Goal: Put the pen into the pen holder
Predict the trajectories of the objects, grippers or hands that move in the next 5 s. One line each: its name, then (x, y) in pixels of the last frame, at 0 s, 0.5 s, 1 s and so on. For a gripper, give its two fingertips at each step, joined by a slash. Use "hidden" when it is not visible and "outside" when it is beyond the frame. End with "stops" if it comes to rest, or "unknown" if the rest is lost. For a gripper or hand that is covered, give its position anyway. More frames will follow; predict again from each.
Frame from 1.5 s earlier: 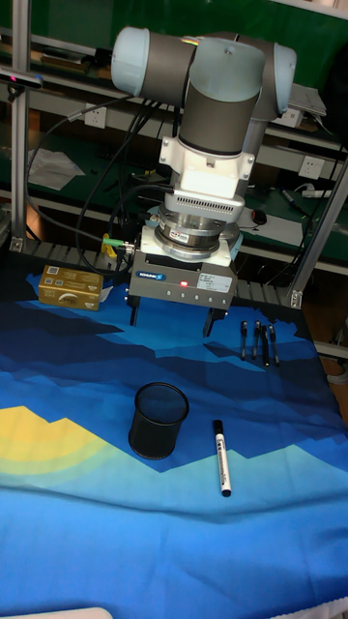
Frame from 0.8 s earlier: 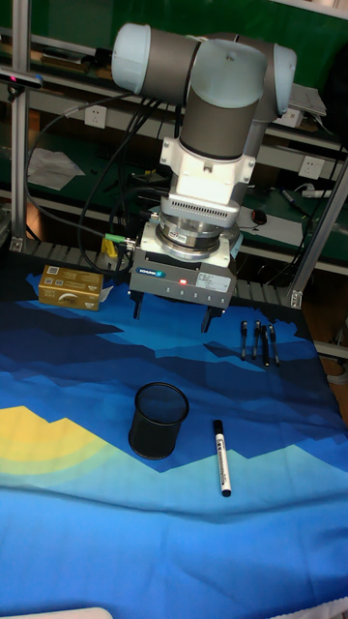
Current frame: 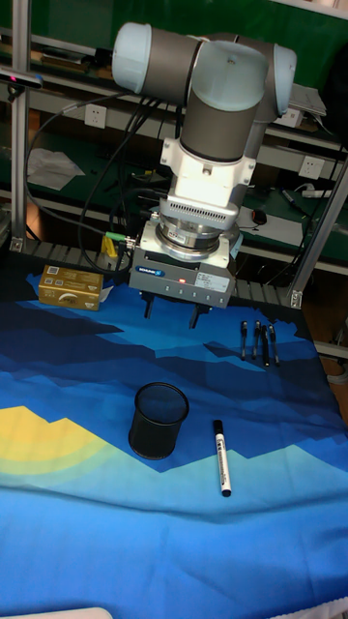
two-finger robot gripper: (147, 317)/(192, 327) (158, 321)/(186, 327) (169, 325)/(180, 327) (170, 327)/(177, 328) (167, 329)/(175, 331) (160, 332)/(167, 335) (162, 334)/(169, 336) (167, 335)/(175, 336) (161, 330)/(169, 332) (159, 327)/(166, 330) (163, 329)/(170, 331)

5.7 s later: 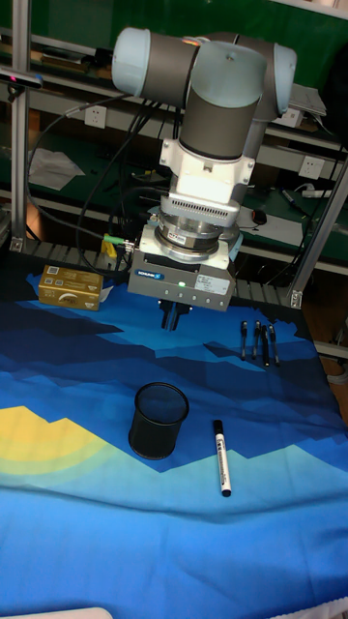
two-finger robot gripper: (164, 328)/(172, 330) (164, 328)/(171, 329) (183, 331)/(191, 333) (207, 338)/(214, 340) (236, 346)/(244, 348) (265, 355)/(273, 357) (255, 369)/(262, 371) (244, 381)/(251, 383) (242, 378)/(250, 380) (245, 376)/(256, 378) (248, 377)/(264, 380)

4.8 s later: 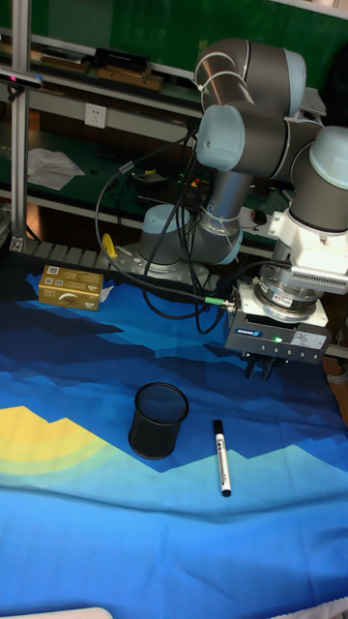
black mesh pen holder: (158, 420) (158, 420) (158, 420) (158, 420) (158, 420) (158, 420) (158, 420) (158, 420) (157, 421) (155, 422) (152, 424)
two-finger robot gripper: (248, 377)/(265, 380) (247, 377)/(264, 380) (245, 383)/(262, 386) (241, 395)/(258, 399) (236, 409)/(253, 412) (230, 422)/(248, 425) (221, 432)/(244, 435) (213, 442)/(240, 446) (211, 443)/(238, 447) (209, 444)/(236, 449) (207, 446)/(234, 450)

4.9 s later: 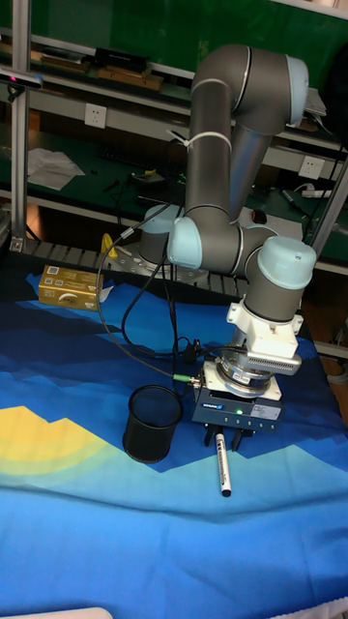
white marker with black cap: (222, 458) (222, 458) (222, 458) (222, 459) (222, 458) (220, 450) (217, 428) (214, 407) (209, 387) (201, 368) (182, 355)
two-finger robot gripper: (207, 445)/(234, 450) (204, 446)/(231, 451) (206, 447)/(229, 451) (210, 448)/(228, 451) (214, 447)/(227, 449) (213, 438)/(226, 441) (210, 417)/(223, 419) (207, 395)/(220, 398) (202, 375)/(215, 378) (193, 358)/(207, 360) (173, 345)/(187, 347)

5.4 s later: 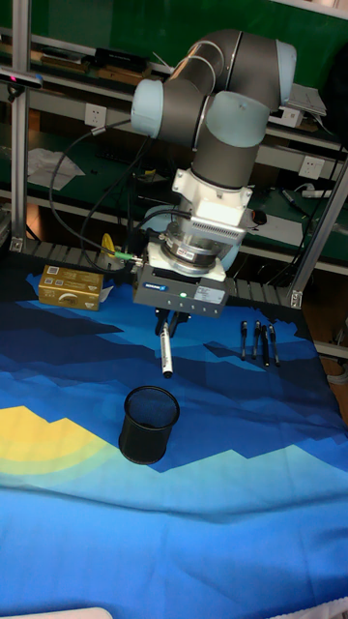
white marker with black cap: (166, 345) (159, 350) (154, 355) (158, 360) (161, 364) (163, 370) (166, 369) (172, 360) (177, 356) (181, 360) (185, 365)
two-finger robot gripper: (158, 335)/(171, 337) (151, 338)/(165, 340) (147, 342)/(160, 344) (152, 347)/(166, 349) (156, 350)/(169, 353) (158, 355)/(171, 357) (162, 354)/(175, 356) (167, 344)/(181, 347) (172, 340)/(186, 343) (176, 345)/(189, 348) (179, 349)/(193, 352)

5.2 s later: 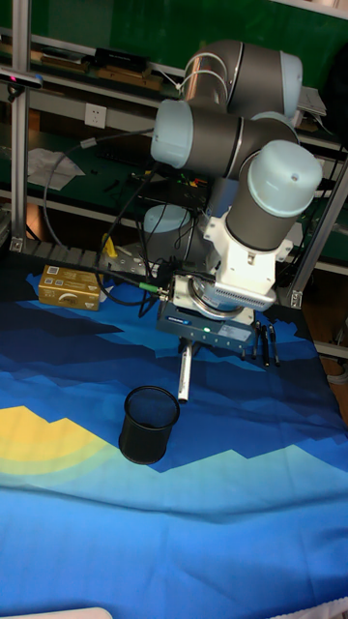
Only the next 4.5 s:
white marker with black cap: (186, 367) (185, 373) (183, 380) (181, 370) (179, 350) (177, 335) (182, 340) (177, 337) (172, 333) (170, 341)
two-finger robot gripper: (181, 351)/(194, 354) (179, 358)/(193, 361) (177, 365)/(191, 368) (175, 355)/(189, 358) (173, 334)/(187, 336) (171, 317)/(185, 319) (177, 322)/(191, 325) (172, 318)/(186, 321) (168, 314)/(182, 317) (166, 323)/(179, 327)

